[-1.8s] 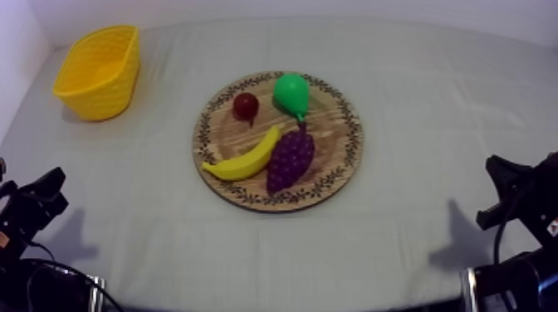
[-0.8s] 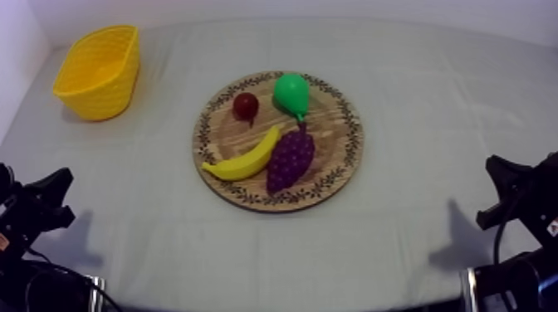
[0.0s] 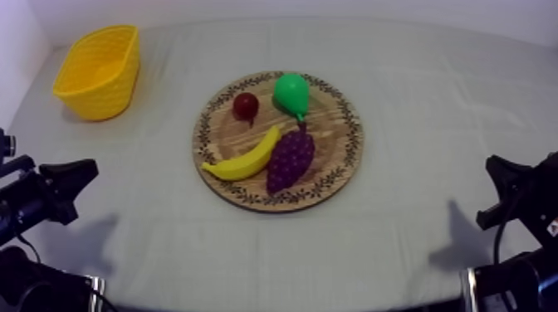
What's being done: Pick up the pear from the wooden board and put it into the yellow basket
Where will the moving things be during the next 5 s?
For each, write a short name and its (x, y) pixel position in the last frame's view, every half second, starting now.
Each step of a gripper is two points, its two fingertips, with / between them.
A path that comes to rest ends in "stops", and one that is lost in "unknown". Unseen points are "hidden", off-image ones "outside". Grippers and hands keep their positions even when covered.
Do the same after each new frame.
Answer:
robot's left gripper: (97, 167)/(97, 167) (112, 157)/(112, 157) (142, 132)/(142, 132) (200, 101)/(200, 101) (250, 50)/(250, 50) (274, 43)/(282, 42) (262, 53)/(305, 52) (252, 62)/(312, 60) (260, 82)/(314, 84) (268, 95)/(315, 98) (274, 98)/(310, 100)

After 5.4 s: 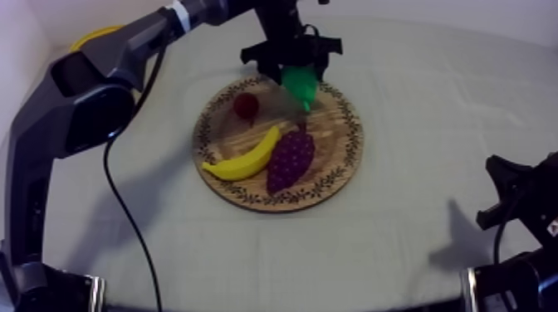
green toy pear: (300, 84) (293, 39) (212, 8) (116, 5) (82, 21) (86, 44) (102, 68) (109, 76) (105, 84) stops
robot's left gripper: (276, 83)/(316, 86) (262, 41)/(310, 41) (189, 5)/outside (88, 16)/(126, 2) (48, 36)/(81, 20) (68, 57)/(99, 44) (84, 73)/(115, 61) (79, 77)/(118, 60) (77, 60)/(111, 46) (74, 45)/(93, 36) (62, 48)/(64, 47)

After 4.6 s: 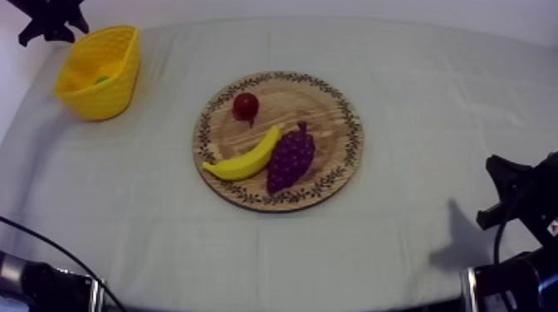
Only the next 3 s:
robot's left gripper: (71, 44)/(87, 37) (62, 50)/(63, 49) (62, 72)/(62, 72) (55, 113)/(55, 113) (61, 157)/(61, 157) (67, 176)/(67, 176) (61, 165)/(61, 165)

